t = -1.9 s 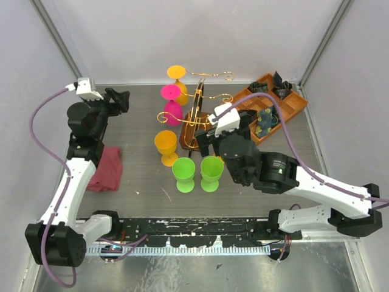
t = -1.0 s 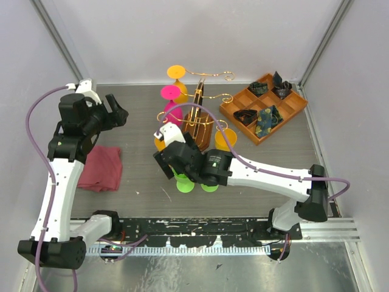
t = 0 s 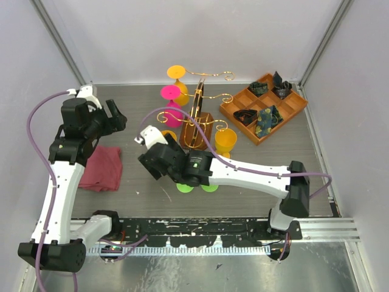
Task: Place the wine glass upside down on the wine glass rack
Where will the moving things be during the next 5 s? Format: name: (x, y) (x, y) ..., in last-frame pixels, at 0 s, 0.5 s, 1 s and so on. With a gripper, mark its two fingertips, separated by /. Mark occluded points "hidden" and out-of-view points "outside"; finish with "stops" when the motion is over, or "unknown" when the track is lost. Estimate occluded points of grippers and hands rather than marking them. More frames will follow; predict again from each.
orange wine glass: (167, 147) (167, 147) (167, 147) (168, 146) (170, 145) (170, 142) (158, 135) (146, 134) (138, 143) (134, 146) (132, 145)
left gripper: (109, 100)/(126, 119) (104, 101)/(119, 120) (101, 102)/(117, 121) (98, 102)/(116, 121) (94, 102)/(116, 119) (81, 108)/(113, 119) (105, 124)/(120, 141) (122, 130)/(126, 145) (123, 132)/(125, 146) (125, 133)/(125, 144) (126, 133)/(125, 140)
right gripper: (157, 179)/(176, 157) (153, 173)/(169, 152) (155, 171)/(169, 151) (159, 168)/(170, 151) (164, 165)/(171, 151) (165, 161)/(170, 150) (158, 151)/(163, 143) (150, 149)/(155, 142) (141, 158)/(145, 153) (137, 164)/(141, 159) (130, 165)/(143, 163)

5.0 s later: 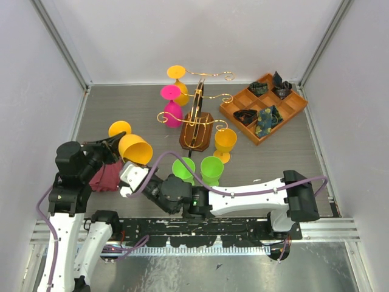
orange wine glass: (132, 145) (133, 130) (122, 121) (139, 128) (150, 136) (154, 139) (163, 139) (170, 135) (166, 131) (159, 133) (161, 135)
left gripper: (126, 132)/(125, 139) (125, 114)/(123, 120) (116, 101)/(114, 108) (141, 112)/(139, 118) (157, 122)/(155, 127) (160, 125)/(157, 130) (168, 126)/(166, 130) (175, 123)/(173, 127) (167, 119)/(169, 122) (159, 121)/(163, 123) (160, 123)/(166, 126)
right gripper: (129, 164)/(145, 164) (145, 162)/(163, 162) (166, 184)/(194, 159) (180, 177)/(214, 155) (189, 173)/(226, 152) (189, 173)/(227, 152) (190, 173)/(227, 152) (191, 173)/(228, 152) (192, 172)/(231, 151) (189, 173)/(228, 152) (188, 173)/(228, 152)

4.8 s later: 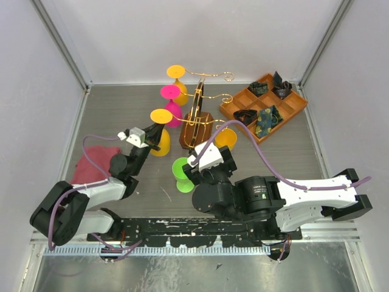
green wine glass: (184, 174) (184, 174) (184, 174) (184, 174) (184, 174) (184, 174) (183, 175) (184, 180) (188, 180) (193, 150) (193, 101)
left gripper: (161, 123)/(165, 125) (156, 125)/(167, 129) (147, 127)/(161, 133) (145, 138)/(161, 148) (152, 150)/(167, 166) (170, 158)/(176, 172) (170, 162)/(174, 168) (172, 168)/(176, 170) (178, 169)/(181, 166) (183, 140)/(186, 137) (176, 95)/(179, 91)
right gripper: (188, 173)/(228, 152) (187, 174)/(229, 152) (188, 174)/(231, 151) (191, 167)/(234, 148) (194, 159)/(236, 144) (194, 159)/(236, 144) (194, 159)/(236, 144) (194, 159)/(236, 144) (192, 158)/(235, 144) (187, 151)/(225, 141) (177, 124)/(208, 120)

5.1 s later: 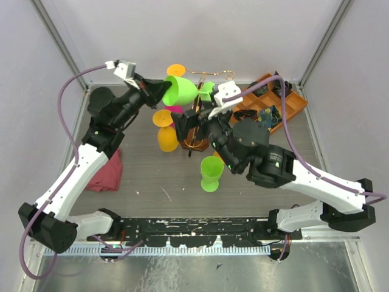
green wine glass: (187, 91) (173, 83) (161, 84) (157, 86) (155, 87) (154, 87) (150, 87) (149, 88) (148, 89) (148, 90) (154, 89)
left gripper: (169, 86)/(172, 83) (150, 83)/(154, 86) (134, 88)/(140, 93) (128, 91)/(135, 96) (127, 92)/(133, 98) (126, 92)/(133, 98) (122, 93)/(131, 99) (122, 95)/(131, 101) (122, 97)/(132, 104) (121, 98)/(132, 105) (125, 99)/(137, 108)
right gripper: (173, 115)/(202, 109) (164, 112)/(186, 100) (157, 106)/(175, 95) (154, 98)/(170, 92) (156, 85)/(170, 82) (150, 76)/(162, 76) (151, 73)/(160, 75) (153, 73)/(161, 75) (154, 74)/(162, 76) (155, 74)/(163, 77) (160, 73)/(167, 75)

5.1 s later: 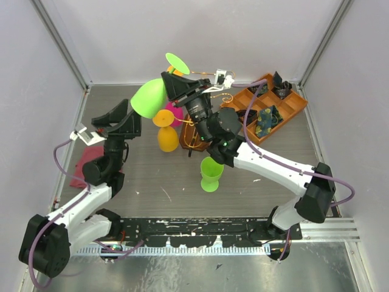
green wine glass: (156, 89) (208, 54) (266, 55) (255, 79) (243, 98) (236, 99) (231, 100) (234, 100) (237, 100) (232, 96) (226, 96)
left gripper: (126, 99)/(139, 108) (125, 102)/(143, 107) (128, 106)/(148, 110) (130, 107)/(150, 111) (131, 108)/(151, 111) stops
right gripper: (162, 73)/(169, 74) (213, 38)/(220, 40) (271, 41)/(278, 42) (256, 66)/(262, 67) (241, 88)/(246, 88) (233, 91)/(239, 90) (228, 91)/(234, 90) (231, 92)/(237, 91) (234, 92)/(240, 91) (229, 89)/(234, 87) (224, 88)/(230, 87)

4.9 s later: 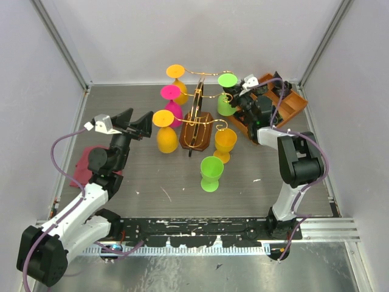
orange wine glass: (166, 134) (167, 134) (166, 134) (164, 133) (164, 133) (164, 133) (164, 133) (164, 133) (157, 131) stops
green wine glass: (227, 96) (225, 92) (221, 90) (219, 91) (218, 89) (222, 87) (223, 90) (222, 94) (224, 99) stops
left gripper: (132, 108)/(153, 111) (133, 109)/(153, 112) (134, 109)/(154, 112) (134, 109)/(154, 112) (134, 109)/(154, 112) (135, 109)/(155, 112) (135, 109)/(155, 112) (135, 109)/(155, 112) (135, 110)/(155, 113) (134, 96)/(155, 101) (181, 88)/(200, 108)
right gripper: (224, 89)/(230, 88) (223, 86)/(229, 85) (220, 85)/(226, 83) (218, 85)/(223, 84) (217, 82)/(222, 82) (221, 80)/(226, 80) (221, 82)/(226, 81) (219, 85)/(225, 84) (219, 91)/(228, 90) (227, 103)/(237, 101) (237, 113)/(247, 102)

